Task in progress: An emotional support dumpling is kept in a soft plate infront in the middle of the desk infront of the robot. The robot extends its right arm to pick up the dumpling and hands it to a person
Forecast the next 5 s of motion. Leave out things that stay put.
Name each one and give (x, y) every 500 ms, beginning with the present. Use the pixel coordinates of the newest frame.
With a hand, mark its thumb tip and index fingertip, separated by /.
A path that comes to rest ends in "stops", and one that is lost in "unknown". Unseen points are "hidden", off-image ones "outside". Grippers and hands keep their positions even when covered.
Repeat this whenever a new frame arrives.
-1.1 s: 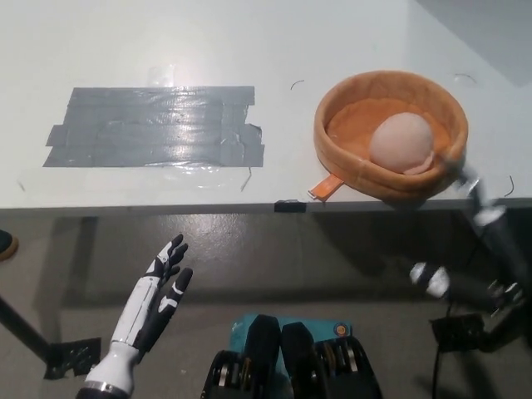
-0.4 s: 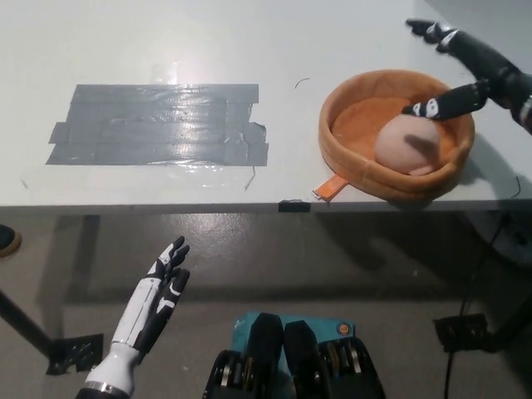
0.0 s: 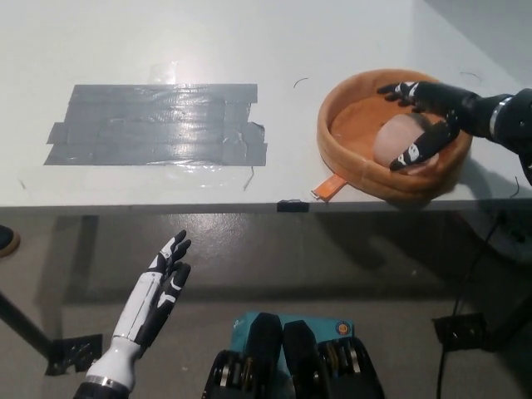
pale pink plush dumpling: (407, 145) (407, 145) (409, 144) (409, 144) (409, 144) (411, 144) (413, 142) (404, 107) (402, 12) hidden hidden
left robot hand, white and black: (188, 264)/(185, 231) (190, 265)/(186, 231) (187, 261)/(185, 227) (189, 261)/(186, 226) (189, 259)/(187, 224) (189, 255)/(187, 221) (189, 252)/(187, 218) (192, 241)/(190, 207) (197, 219)/(196, 182) (200, 223)/(198, 186) (207, 236)/(201, 198)
right robot hand, black: (391, 167)/(377, 91) (393, 176)/(373, 102) (401, 159)/(385, 85) (401, 148)/(389, 73) (399, 160)/(387, 88) (403, 172)/(387, 107) (410, 170)/(397, 113) (386, 129)/(402, 84) (376, 37)/(407, 0) outside (293, 15)/(313, 3)
human hand: outside outside outside outside outside outside outside outside outside (218, 76)/(243, 119) (218, 116)/(245, 158)

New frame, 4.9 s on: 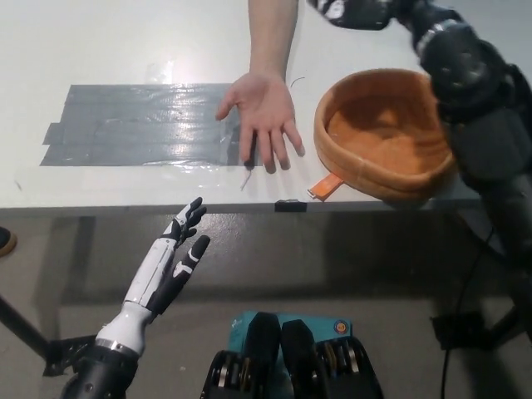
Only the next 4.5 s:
pale pink plush dumpling: hidden (249, 48) (267, 100) (263, 108) (260, 42) hidden hidden hidden hidden hidden
left robot hand, white and black: (207, 236)/(200, 198) (209, 237)/(205, 200) (212, 237)/(208, 199) (220, 242)/(211, 201) (224, 249)/(212, 208) (222, 250)/(211, 211) (221, 233)/(214, 196) (213, 222)/(203, 184) (206, 227)/(197, 191) (203, 249)/(193, 213)
right robot hand, black: (310, 2)/(328, 0) (226, 67)/(250, 17) (248, 120)/(269, 73) (242, 138)/(258, 69) (248, 96)/(271, 23) (267, 53)/(309, 0) (313, 116)/(350, 21) (360, 222)/(402, 113) (365, 271)/(396, 185) (356, 299)/(385, 218)
human hand: (218, 118)/(244, 160) (220, 109)/(249, 150) (209, 103)/(239, 145) (235, 88)/(244, 136) (226, 27)/(238, 75) outside outside outside outside outside

